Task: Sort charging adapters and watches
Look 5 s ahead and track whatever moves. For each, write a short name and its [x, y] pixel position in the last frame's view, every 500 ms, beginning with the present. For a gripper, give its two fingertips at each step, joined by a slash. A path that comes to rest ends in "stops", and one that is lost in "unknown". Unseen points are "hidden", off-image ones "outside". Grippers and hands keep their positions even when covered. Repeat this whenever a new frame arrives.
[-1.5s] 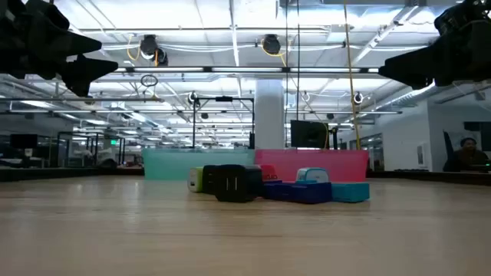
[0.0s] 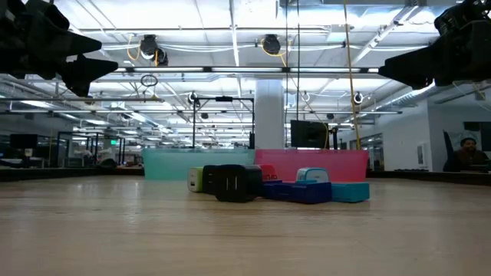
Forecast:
robot's right gripper: [387, 66]/[379, 72] [387, 66]/[379, 72] [387, 66]/[379, 72] [386, 31]/[379, 50] [381, 38]/[373, 61] [351, 37]/[344, 58] [307, 93]/[301, 98] [309, 156]/[300, 150] [315, 168]/[304, 163] [318, 173]/[307, 169] [313, 174]/[306, 171]

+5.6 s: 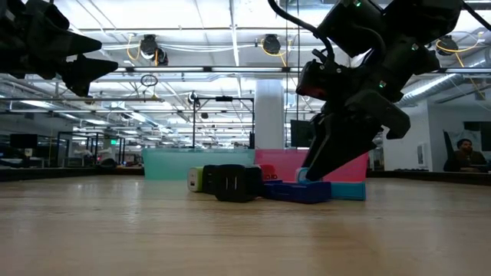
white and light blue charger: [309, 179] [305, 164] [300, 107] [319, 95] [327, 98] [317, 101] [311, 106] [313, 113] [312, 129] hidden hidden
robot's right gripper: [311, 173]/[306, 171] [304, 154]/[300, 154] [302, 98]/[297, 103] [321, 87]/[316, 94] [333, 93]/[327, 99] [315, 89]/[314, 95] [308, 106]/[311, 108] [313, 112]/[318, 113] [312, 129]/[318, 130] [309, 157]/[316, 158] [309, 163]/[316, 163]

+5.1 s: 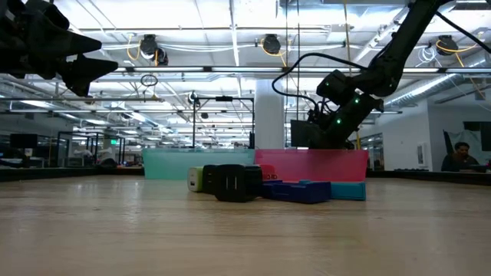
robot's right gripper: [309, 163]/[316, 163] [303, 155]/[311, 156] [292, 113]/[299, 115] [287, 63]/[287, 73] [301, 23]/[291, 40] [353, 22]/[338, 41] [383, 34]/[365, 54] [401, 10]/[380, 33] [357, 45]/[338, 63] [357, 174]/[339, 170] [354, 196]/[345, 190]

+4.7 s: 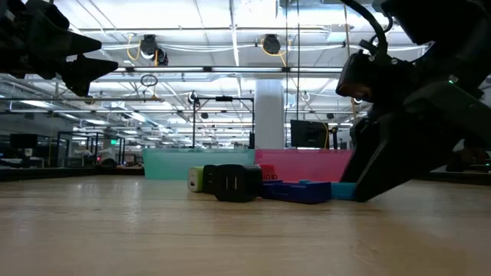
teal rectangular watch: [334, 190] [337, 189] [341, 128] [341, 90] [325, 84] [310, 77] [301, 73] [302, 71] [291, 62] [281, 52] [268, 41]
robot's left gripper: [116, 65]/[100, 46] [116, 65]/[100, 46] [116, 65]/[100, 46] [117, 48]/[101, 25] [129, 65]/[125, 38] [178, 65]/[181, 40] [252, 49]/[266, 25] [290, 67]/[305, 42] [292, 69]/[302, 51] [291, 63]/[294, 57] [266, 39]/[268, 35]
robot's right gripper: [355, 195]/[343, 189] [354, 187]/[345, 182] [353, 124]/[348, 121] [347, 90]/[346, 91] [323, 90]/[321, 85] [305, 85]/[304, 76] [306, 80]/[304, 71] [305, 79]/[304, 70] [305, 79]/[304, 70] [305, 77]/[304, 68] [318, 62]/[317, 60]

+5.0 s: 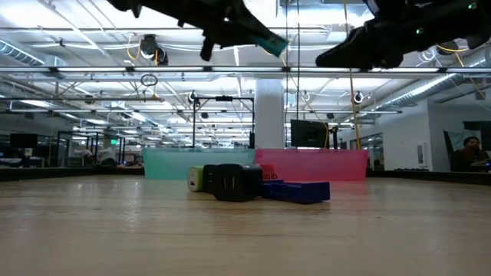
teal rectangular watch: [268, 41] [216, 61] [185, 90] [182, 100] [176, 120] [175, 135] [172, 155] hidden hidden hidden hidden
robot's left gripper: [266, 39]/[268, 35] [215, 58]/[217, 55] [183, 86]/[185, 84] [180, 93]/[182, 92] [172, 115]/[176, 113] [180, 131]/[185, 130] [177, 135]/[182, 134] [171, 139]/[178, 138] [184, 102]/[189, 99] [190, 47]/[192, 39] [171, 26]/[169, 16]
robot's right gripper: [318, 62]/[317, 60] [347, 46]/[342, 51] [365, 52]/[357, 60] [366, 64]/[361, 72] [364, 70]/[359, 78] stops

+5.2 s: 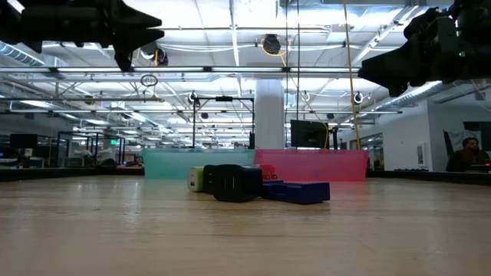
robot's left gripper: [164, 33]/[162, 24] [153, 52]/[151, 43] [142, 52]/[140, 43] [142, 58]/[141, 49] [143, 58]/[142, 50] [142, 60]/[141, 51] [143, 61]/[142, 53] stops
robot's right gripper: [362, 64]/[358, 72] [355, 72]/[349, 80] [321, 89]/[318, 99] [268, 135]/[274, 140] [264, 164]/[272, 166] [279, 180]/[284, 177] [262, 163]/[269, 163] [270, 176]/[276, 173] [263, 166]/[270, 166] [264, 169]/[270, 168] [265, 170]/[269, 169]

